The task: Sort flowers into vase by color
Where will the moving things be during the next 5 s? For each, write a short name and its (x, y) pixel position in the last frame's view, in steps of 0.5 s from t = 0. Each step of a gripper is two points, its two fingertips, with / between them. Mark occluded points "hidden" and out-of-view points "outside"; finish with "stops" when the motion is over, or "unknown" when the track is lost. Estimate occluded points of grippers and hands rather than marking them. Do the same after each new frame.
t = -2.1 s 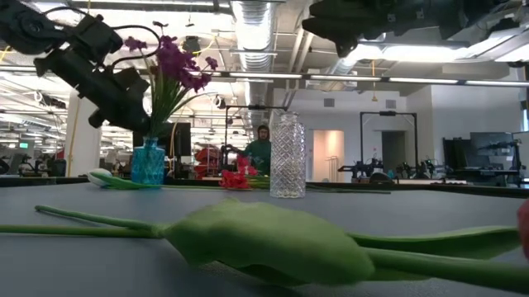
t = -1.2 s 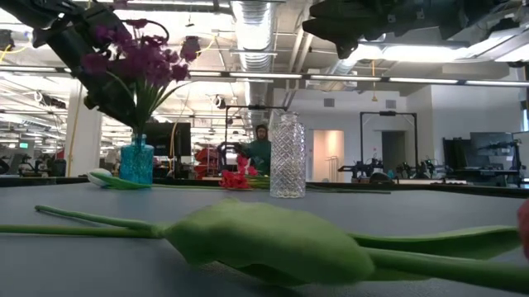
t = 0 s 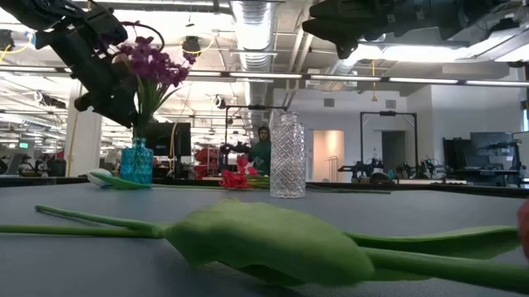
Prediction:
robot's left gripper: (132, 127)/(140, 125) (126, 131)/(134, 130) (131, 115)/(139, 110) (134, 72)/(133, 61) (120, 8)/outside outside (113, 10)/outside (131, 128)/(58, 118) (131, 226)/(66, 244) (115, 225)/(114, 225) outside
robot's right gripper: (312, 14)/(305, 28) (312, 14)/(305, 28) (311, 17)/(305, 32) (310, 21)/(304, 35) (310, 21)/(304, 35) (309, 24)/(303, 39) (308, 35)/(304, 49) (333, 5)/(323, 27) (368, 2)/(356, 28) (403, 1)/(386, 30) (392, 15)/(379, 36)

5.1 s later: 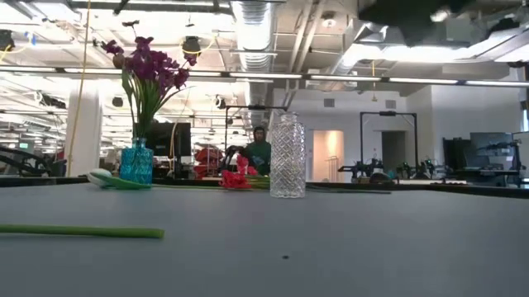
red tulip: hidden hidden hidden (208, 4) hidden (262, 38) (244, 44) (223, 51) (214, 55) (208, 58) (203, 61)
robot's left gripper: outside outside outside outside (240, 19)/(241, 9) (174, 102)/(171, 98) (134, 173)/(130, 177) (118, 187)/(118, 191) (130, 175)/(131, 179) (136, 171)/(137, 176) (135, 172)/(136, 178)
robot's right gripper: outside/(361, 17) outside outside outside outside (260, 49)/(260, 49) (218, 72)/(218, 72) (204, 71)/(204, 71) (200, 66)/(200, 66) (192, 85)/(192, 85) (187, 80)/(187, 80)

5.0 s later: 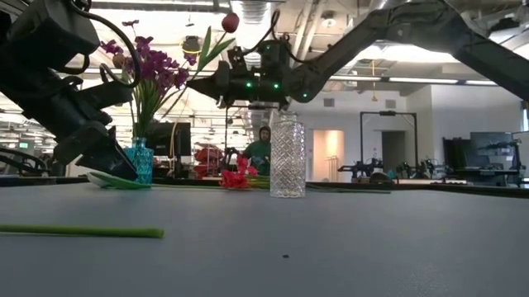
robot's left gripper: (135, 172)/(136, 178) (135, 172)/(136, 178) (149, 147)/(154, 151) (105, 135)/(115, 136) (103, 136)/(120, 142) (120, 128)/(135, 133) (122, 130)/(137, 134) (129, 127)/(143, 130) (129, 137)/(144, 139) (138, 143)/(152, 146) (143, 147)/(148, 148)

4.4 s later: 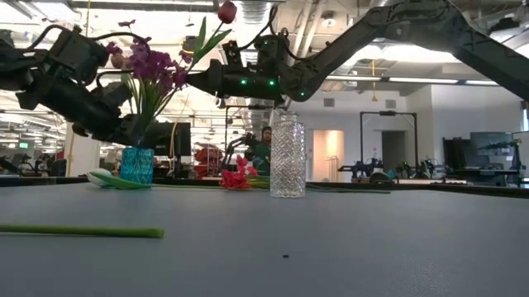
blue glass vase: (137, 163) (137, 163) (136, 163) (145, 163) (151, 159) (157, 154) (166, 140) (169, 141) (169, 142) (172, 137) (162, 144)
purple flower bunch: (150, 83) (153, 84) (156, 84) (153, 82) (152, 75) (152, 68) (150, 53) (153, 53) (156, 54) (156, 48) (153, 60)
red tulip: (198, 54) (199, 59) (200, 64) (199, 64) (194, 66) (190, 68) (187, 66) (185, 66) (188, 70) (183, 62) (177, 75)
robot's left gripper: (134, 143)/(149, 146) (142, 147)/(148, 148) (145, 146)/(150, 147) (151, 149)/(156, 149) (157, 146)/(160, 146) (163, 134)/(166, 133) (171, 119)/(173, 117) (177, 117)/(179, 115) (177, 119)/(178, 118) (179, 116)/(181, 115) (172, 121)/(175, 121)
robot's right gripper: (182, 75)/(182, 75) (182, 75)/(182, 76) (185, 84)/(185, 84) (183, 85)/(184, 85) (177, 86)/(177, 86) (174, 92)/(175, 92) (173, 93)/(173, 94) (173, 99)/(174, 99) (179, 107)/(179, 107) (177, 108)/(179, 111) (198, 110)/(202, 119)

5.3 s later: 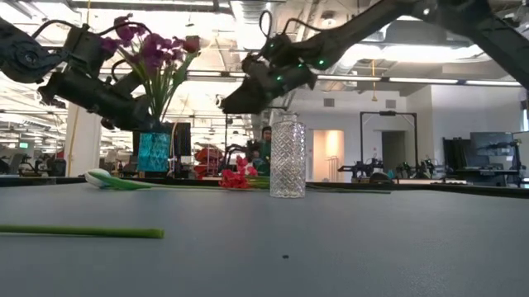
blue glass vase: (154, 149) (155, 161) (161, 164) (166, 165) stops
purple flower bunch: (151, 70) (157, 83) (161, 85) (160, 86) stops
red tulip: (174, 87) (184, 104) (190, 105) (190, 97) stops
robot's left gripper: (160, 130)/(164, 130) (162, 143)/(166, 143) (164, 149)/(172, 149) (163, 150)/(174, 150) (152, 138)/(163, 139) (136, 129)/(149, 128) (127, 133)/(141, 130) (122, 102)/(134, 91) (105, 86)/(105, 59) (129, 88)/(114, 61) (170, 92)/(154, 71)
robot's right gripper: (221, 101)/(221, 110) (260, 72)/(257, 84) (267, 63)/(263, 76) (269, 69)/(265, 81) (269, 69)/(265, 81) (275, 89)/(274, 100) (299, 127)/(300, 136) (303, 134)/(304, 141) (328, 159)/(330, 163) (342, 173)/(346, 174) (359, 197)/(364, 196)

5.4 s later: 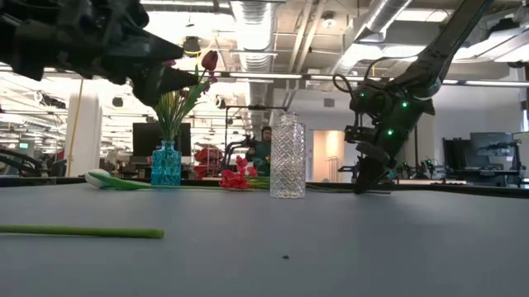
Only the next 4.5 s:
red multi-blossom flower stem: (277, 181) (276, 182) (274, 182) (274, 182) (265, 182) (278, 116) (291, 50) (306, 10) (284, 11) (261, 12)
robot's left gripper: (198, 77)/(185, 53) (249, 66)/(245, 44) (250, 66)/(248, 44) (250, 66)/(247, 43) (250, 76)/(247, 56) (249, 78)/(246, 58) (250, 78)/(251, 58) (267, 45)/(272, 23) (275, 28)/(281, 8) (277, 24)/(280, 11)
robot's right gripper: (364, 203)/(366, 203) (360, 182)/(360, 182) (348, 127)/(349, 127) (346, 186)/(352, 187) (337, 205)/(344, 205) (352, 202)/(352, 202) (347, 115)/(348, 115) (320, 37)/(319, 38) (287, 25)/(286, 26) (275, 33)/(274, 34)

